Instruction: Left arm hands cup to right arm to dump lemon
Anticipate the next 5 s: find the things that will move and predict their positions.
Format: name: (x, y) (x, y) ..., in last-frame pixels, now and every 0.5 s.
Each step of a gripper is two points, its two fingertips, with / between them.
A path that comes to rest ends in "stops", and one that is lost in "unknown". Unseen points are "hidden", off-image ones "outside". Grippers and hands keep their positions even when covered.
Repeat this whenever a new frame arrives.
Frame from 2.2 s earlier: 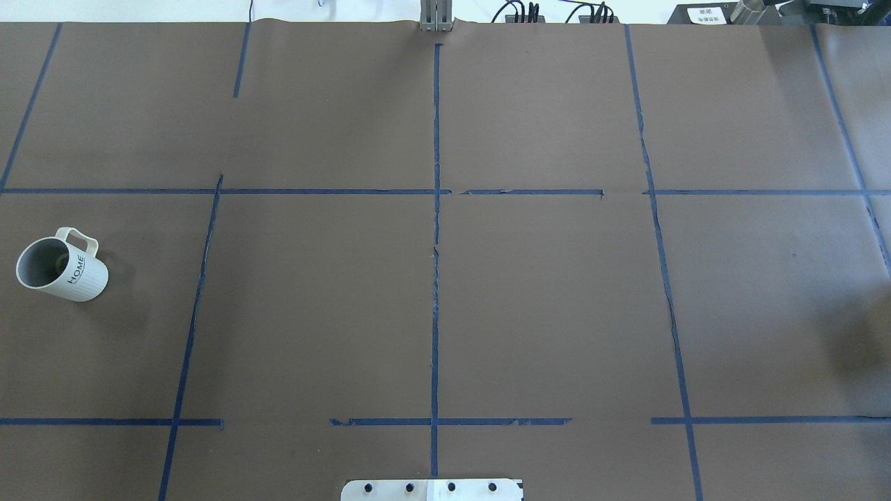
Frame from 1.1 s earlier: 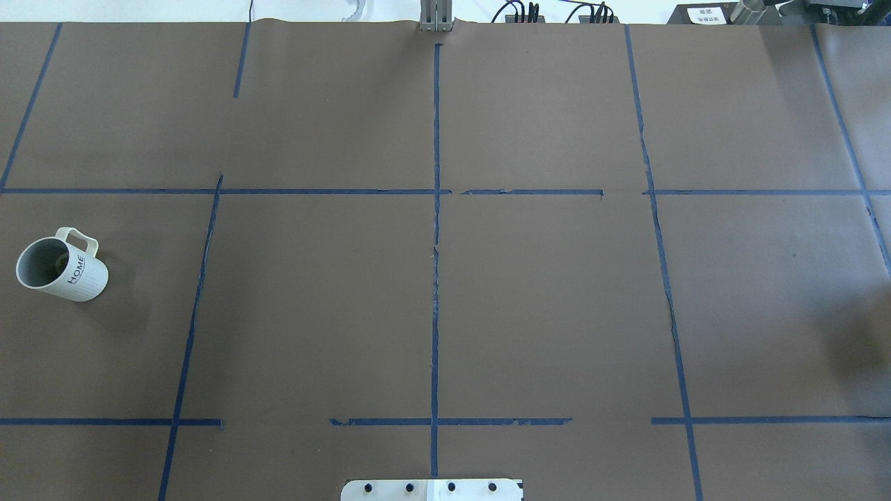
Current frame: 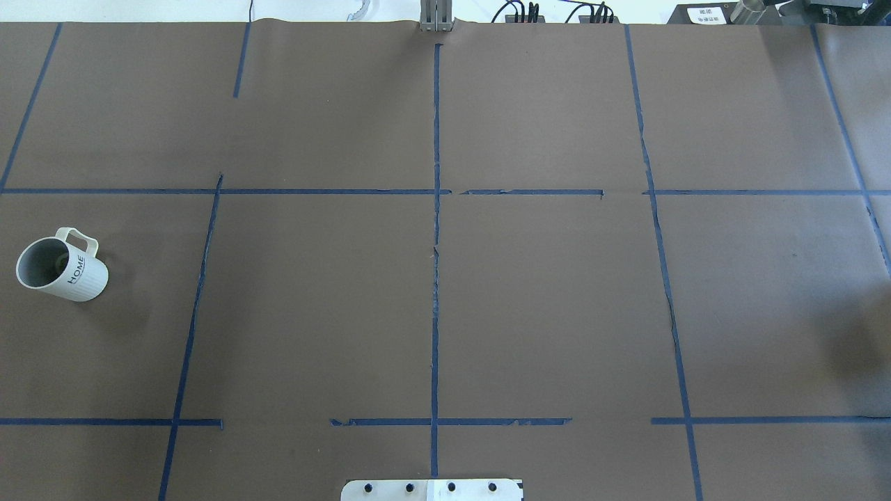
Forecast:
white mug: (63, 266) (63, 266) (63, 266) (63, 266) (69, 259) (91, 233) (180, 185) (282, 134) (370, 98) (416, 114) (461, 130)
robot's left gripper: outside outside outside/(18, 260) (3, 261)/(55, 262) (25, 269)/(53, 269) (60, 239)/(62, 239) (150, 161)/(153, 161) (275, 118)/(277, 117) (351, 103)/(354, 102) (415, 128)/(417, 127) (438, 147)/(441, 146)
robot's right gripper: outside outside (887, 261)/outside (852, 248)/(890, 227) (797, 234)/(833, 212) (686, 198)/(727, 172) (557, 189)/(606, 164) (490, 175)/(542, 151) (455, 173)/(506, 152) (441, 166)/(495, 146) (434, 168)/(489, 147)

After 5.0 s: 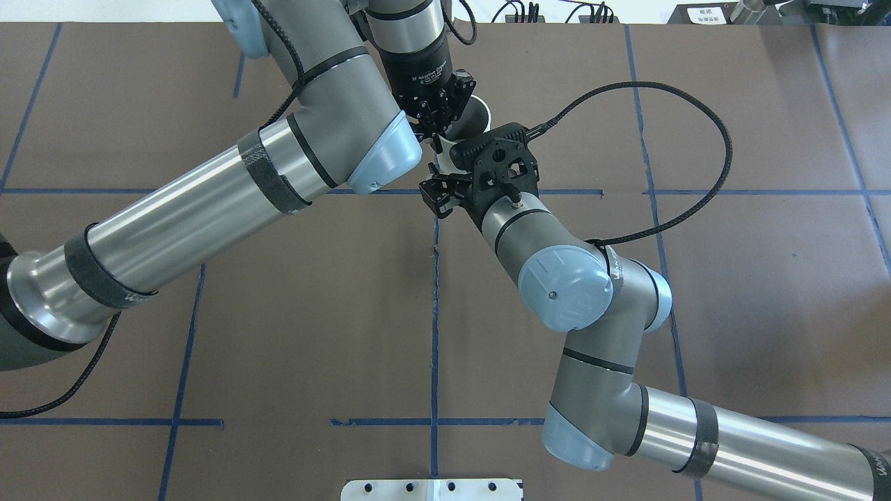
white mug: (464, 131) (464, 133) (465, 136) (461, 141) (460, 148) (535, 148) (704, 150) (848, 175) hidden hidden hidden
robot's left gripper: (438, 148)/(441, 146) (443, 156)/(445, 154) (441, 158)/(444, 156) (441, 158)/(445, 156) (419, 156)/(458, 133) (388, 140)/(446, 102) (375, 145)/(433, 108) stops
robot's right gripper: (434, 168)/(489, 147) (435, 169)/(490, 148) (436, 169)/(490, 148) (438, 170)/(486, 148) (441, 178)/(488, 155) (501, 180)/(548, 158) (680, 178)/(737, 157) (817, 192)/(871, 188) outside outside outside

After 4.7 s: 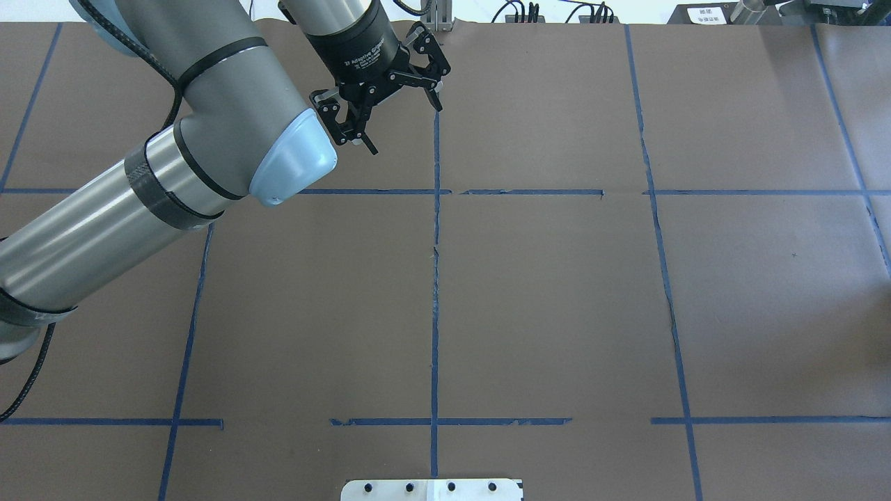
white mug: hidden hidden hidden hidden hidden hidden hidden (856, 130) (760, 123) (644, 133) (541, 150)
robot's right gripper: outside outside outside outside outside outside outside (867, 113)/(843, 152) (736, 121)/(752, 140) (605, 148)/(642, 152) (492, 177)/(539, 169)

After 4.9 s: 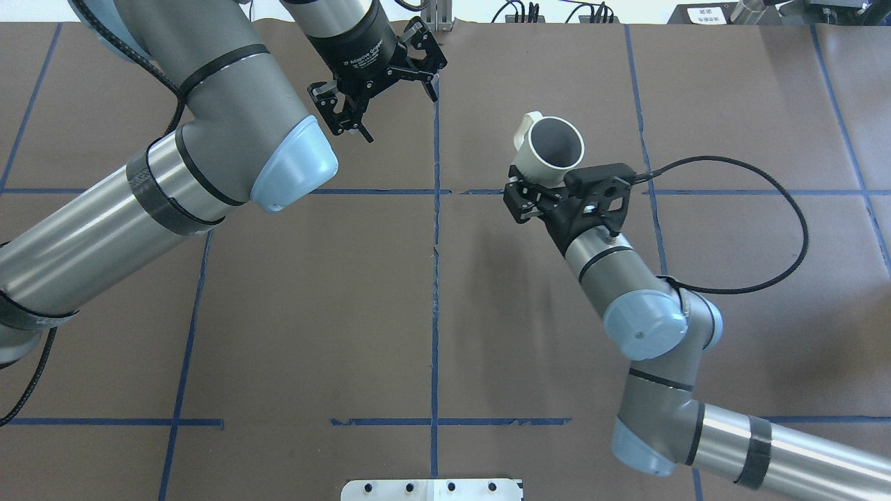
white mug: (548, 149) (517, 153) (485, 158) (457, 160) (457, 154) (453, 153) (451, 143) (386, 125) (266, 135) (145, 177) (72, 241)
robot's left gripper: (372, 135)/(430, 98) (387, 137)/(446, 105) (398, 160)/(454, 132) (404, 171)/(448, 150) (423, 165)/(430, 162) (424, 165)/(427, 163) (422, 160)/(425, 159) (370, 119)/(372, 118) (221, 137)/(223, 137) (103, 175)/(105, 175) (32, 240)/(35, 240)
robot's right gripper: (513, 170)/(559, 164) (449, 189)/(497, 175) (434, 187)/(484, 172) (436, 180)/(485, 165) (435, 177)/(485, 161) (424, 176)/(481, 159) (431, 187)/(485, 170) (442, 199)/(495, 181) (491, 178)/(543, 160) (575, 127)/(627, 112) (701, 131)/(754, 123)

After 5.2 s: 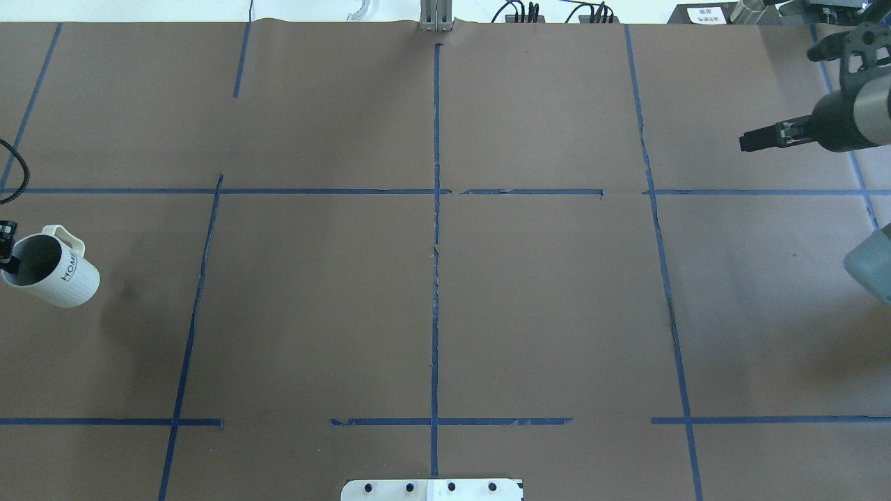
white mug: (51, 267) (51, 272) (70, 255) stops
robot's left gripper: (16, 263)/(19, 263) (13, 274)/(15, 274) (37, 254)/(39, 254) (39, 252)/(41, 252) (24, 252)/(50, 251) outside/(25, 225) outside outside outside outside outside
robot's right gripper: (740, 144)/(793, 133) (819, 155)/(876, 151) (854, 166)/outside (862, 177)/outside (863, 180)/outside outside outside outside stops

